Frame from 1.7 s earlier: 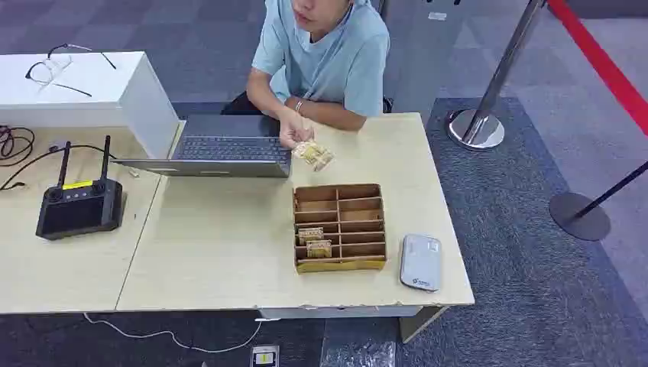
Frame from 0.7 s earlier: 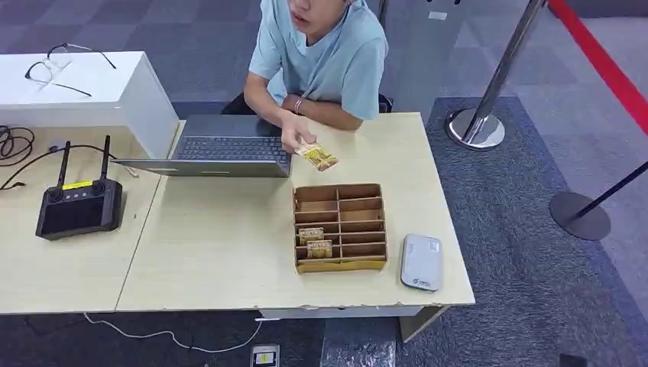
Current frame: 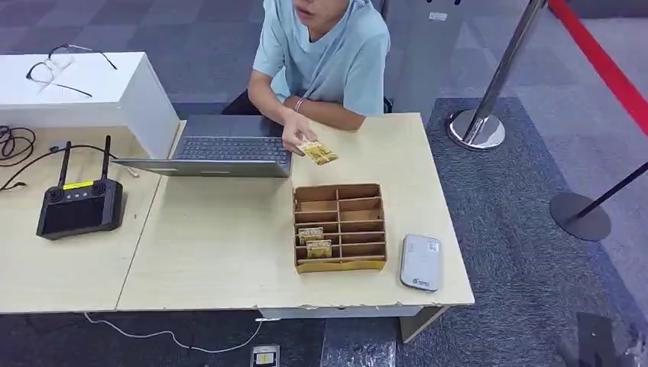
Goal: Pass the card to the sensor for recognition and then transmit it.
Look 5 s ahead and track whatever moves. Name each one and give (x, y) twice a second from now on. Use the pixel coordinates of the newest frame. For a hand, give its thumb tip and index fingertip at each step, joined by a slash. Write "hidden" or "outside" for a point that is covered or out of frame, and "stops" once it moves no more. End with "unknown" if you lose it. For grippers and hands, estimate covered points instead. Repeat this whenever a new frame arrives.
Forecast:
yellow printed card: (317, 151) (313, 143) (309, 136) (305, 133) (323, 138) (350, 165) (367, 180) (369, 181) (394, 185) (432, 200) (449, 219)
five-fingered robot hand: outside outside (524, 201)/(622, 146) (411, 190)/(453, 117) (376, 193)/(395, 123) (359, 202)/(373, 136) (369, 192)/(370, 170) (373, 184)/(374, 177) (397, 189)/(399, 181) (434, 204)/(436, 197) (452, 224)/(454, 217)
human hand on the left: (302, 144)/(315, 140) (298, 136)/(312, 132) (295, 128)/(309, 125) (292, 125)/(307, 122) (307, 132)/(319, 130) (331, 155)/(343, 155) (347, 174)/(358, 173) (333, 139)/(336, 145) (290, 93)/(288, 102) (262, 90)/(259, 99) (258, 102)/(253, 113)
human hand on the right: outside outside outside outside outside outside outside outside (280, 101)/(278, 111) (268, 99)/(266, 109) (260, 100)/(258, 110)

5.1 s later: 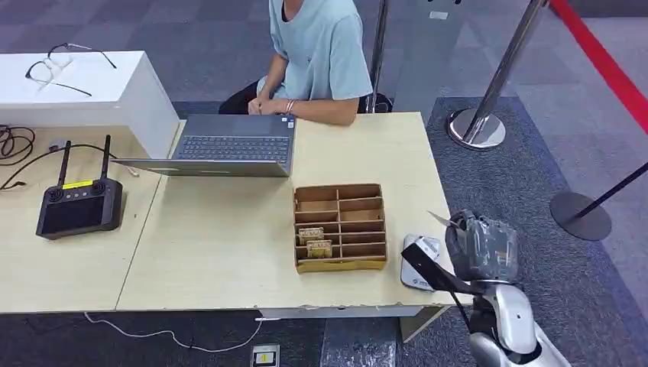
yellow printed card: (446, 222) (439, 237) (439, 251) (433, 261) (430, 263) (427, 262) (436, 259) (443, 238) (434, 200) (395, 147) (365, 142)
five-fingered robot hand: (450, 228)/(452, 220) (441, 241)/(444, 234) (441, 255)/(446, 246) (435, 266)/(440, 259) (431, 268)/(436, 261) (428, 268)/(434, 261) (437, 266)/(443, 258) (444, 245)/(450, 239) (435, 208)/(442, 201) (396, 158)/(405, 145) (367, 151)/(373, 138)
human hand on the left: (259, 103)/(253, 114) (264, 107)/(256, 115) (266, 108)/(259, 115) (267, 108)/(261, 116) (270, 111)/(263, 117) (270, 111)/(263, 118) (266, 107)/(256, 114) stops

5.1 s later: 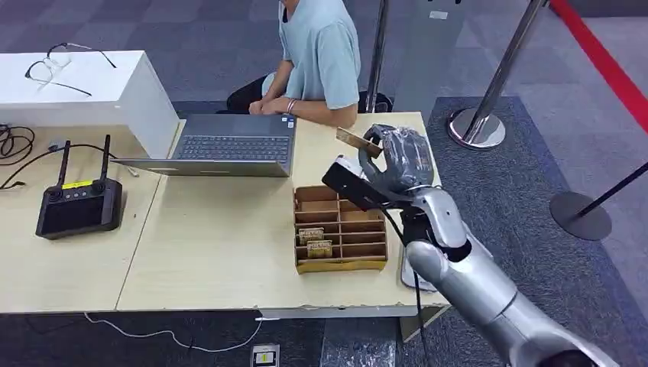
yellow printed card: (359, 143) (384, 147) (372, 149) (360, 151) (350, 154) (298, 107) (261, 78) (259, 87) (255, 94) (253, 98) (254, 100)
five-fingered robot hand: (362, 151)/(368, 138) (388, 155)/(392, 143) (378, 158)/(381, 145) (368, 160)/(369, 148) (360, 164)/(359, 148) (362, 173)/(357, 128) (373, 174)/(374, 113) (410, 168)/(427, 105) (455, 165)/(492, 86) (538, 184)/(602, 88) outside
human hand on the left: (261, 105)/(252, 114) (255, 84)/(248, 92) (287, 108)/(284, 115) (320, 133)/(320, 139) (345, 152)/(349, 157) (294, 104)/(298, 111) (264, 75)/(259, 79) (269, 83)/(255, 87) (265, 88)/(248, 91) (263, 92)/(243, 95) (263, 93)/(241, 99)
human hand on the right: (267, 104)/(261, 113) (269, 103)/(264, 112) outside outside outside (261, 94)/(256, 101) (264, 87)/(257, 91) (262, 87)/(253, 91) (256, 92)/(248, 97) (254, 95)/(245, 100) (254, 97)/(245, 103)

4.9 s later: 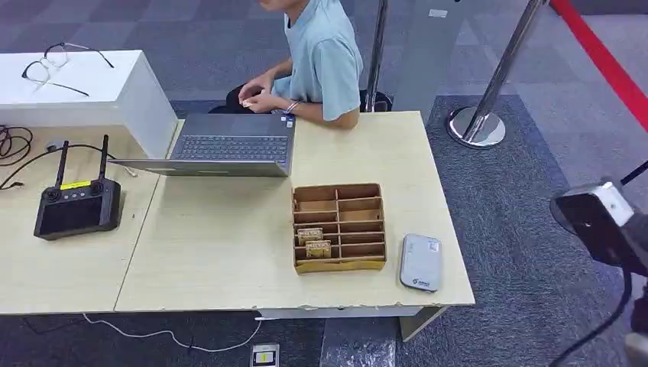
five-fingered robot hand: outside outside outside (461, 213)/(479, 126) (362, 227)/(353, 163) (345, 236)/(335, 201) (337, 241)/(327, 214) (326, 251)/(313, 209) (324, 253)/(313, 219) (321, 254)/(314, 229) (323, 256)/(316, 234)

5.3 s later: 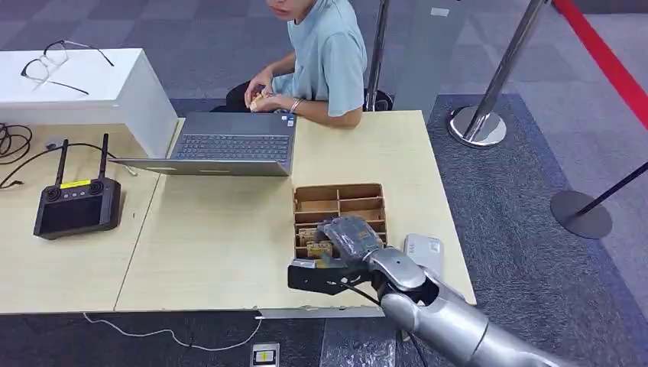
wooden compartment organizer: (339, 228) (339, 228) (339, 228) (339, 228) (339, 228) (339, 228) (340, 228) (342, 228) (345, 230) (351, 235) (351, 234)
five-fingered robot hand: (324, 256)/(317, 236) (327, 258)/(322, 245) (328, 259)/(320, 238) (328, 248)/(325, 237) (326, 250)/(318, 229) (323, 250)/(312, 221) (319, 247)/(309, 218) (316, 249)/(308, 221) (317, 247)/(311, 225) (318, 240)/(315, 228) (316, 231)/(314, 220)

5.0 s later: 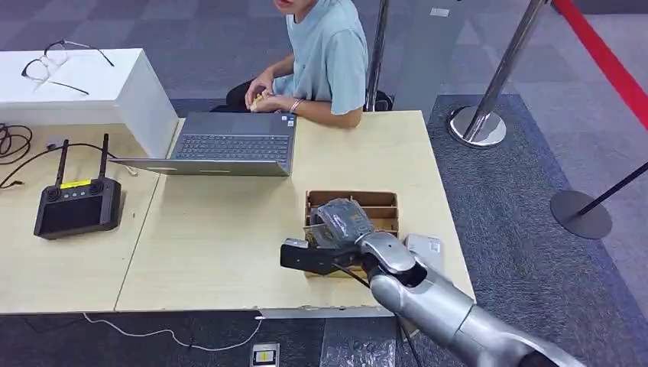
yellow hotel card: (317, 233) (313, 222) (304, 194) (300, 166) (293, 149) (290, 141) (296, 136) (302, 133) (302, 134) (294, 128) (259, 90)
five-fingered robot hand: (316, 231)/(314, 220) (312, 219)/(310, 208) (304, 191)/(301, 178) (301, 163)/(297, 151) (293, 146)/(289, 132) (291, 138)/(286, 123) (296, 134)/(291, 120) (300, 132)/(295, 118) (303, 134)/(294, 115) (310, 140)/(292, 102) (331, 141)/(310, 77)
human hand on the left: (267, 92)/(248, 104) (267, 92)/(248, 104) (267, 92)/(247, 104) (267, 91)/(246, 103) (266, 90)/(244, 101) (266, 81)/(240, 95) (281, 101)/(264, 119) (300, 134)/(301, 154) (296, 133)/(305, 147) (293, 124)/(296, 134) (263, 83)/(257, 86)

